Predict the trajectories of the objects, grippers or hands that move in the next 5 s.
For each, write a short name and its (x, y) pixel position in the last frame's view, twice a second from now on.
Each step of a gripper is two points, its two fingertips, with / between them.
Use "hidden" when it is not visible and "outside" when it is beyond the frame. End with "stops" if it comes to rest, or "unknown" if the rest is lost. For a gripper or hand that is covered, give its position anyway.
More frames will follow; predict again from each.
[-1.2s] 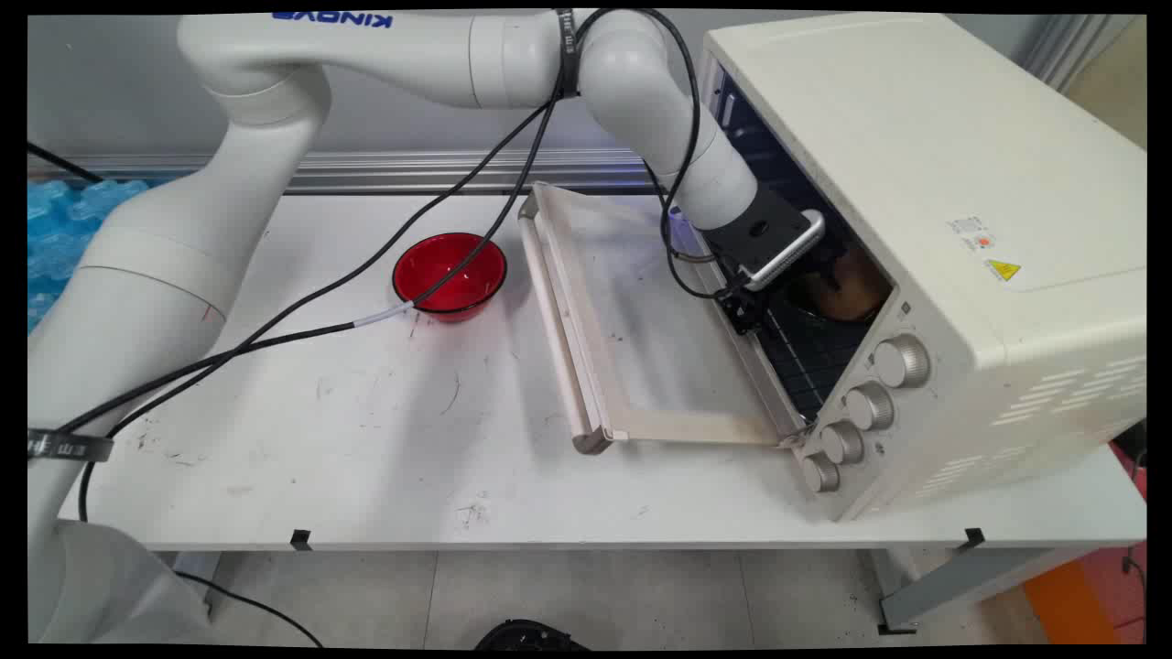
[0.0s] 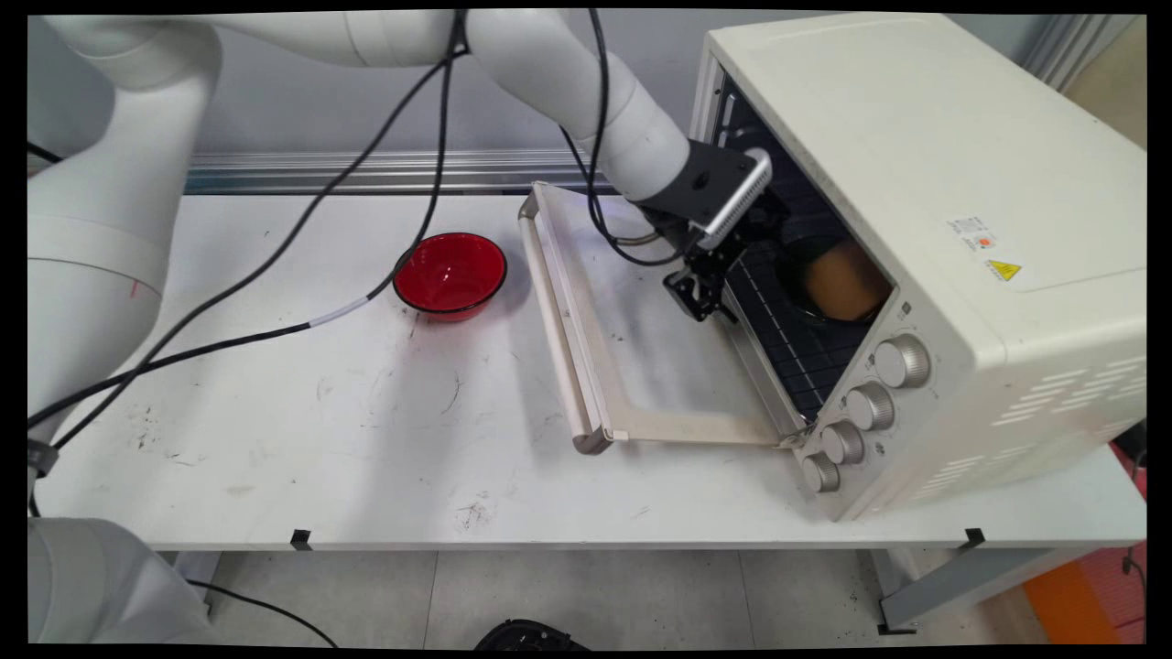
black robot gripper: (736, 320)/(780, 247) (705, 298)/(749, 227) (664, 270)/(697, 199) (617, 256)/(637, 182) (565, 256)/(576, 183) (522, 264)/(526, 194) (497, 276)/(494, 210) (493, 297)/(486, 235) (507, 324)/(498, 265) (522, 344)/(513, 288) (535, 351)/(526, 304)

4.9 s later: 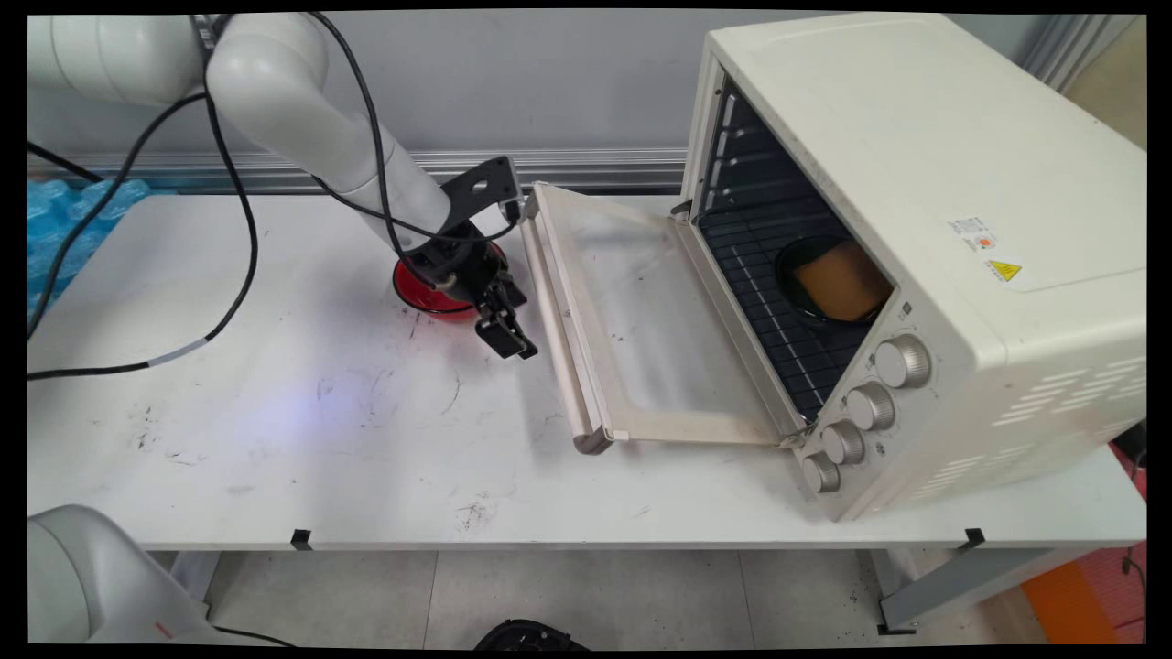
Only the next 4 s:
oven door with glass window: (656, 313) (656, 313) (656, 312) (659, 307) (664, 296) (670, 285) (683, 271) (707, 257) (756, 245)
black robot gripper: (533, 353)/(524, 300) (544, 338)/(539, 320) (551, 330)/(547, 323) (563, 319)/(559, 311) (582, 297)/(578, 290) (601, 276)/(597, 268) (624, 253)/(621, 246) (650, 230)/(646, 222) (665, 218)/(663, 210)

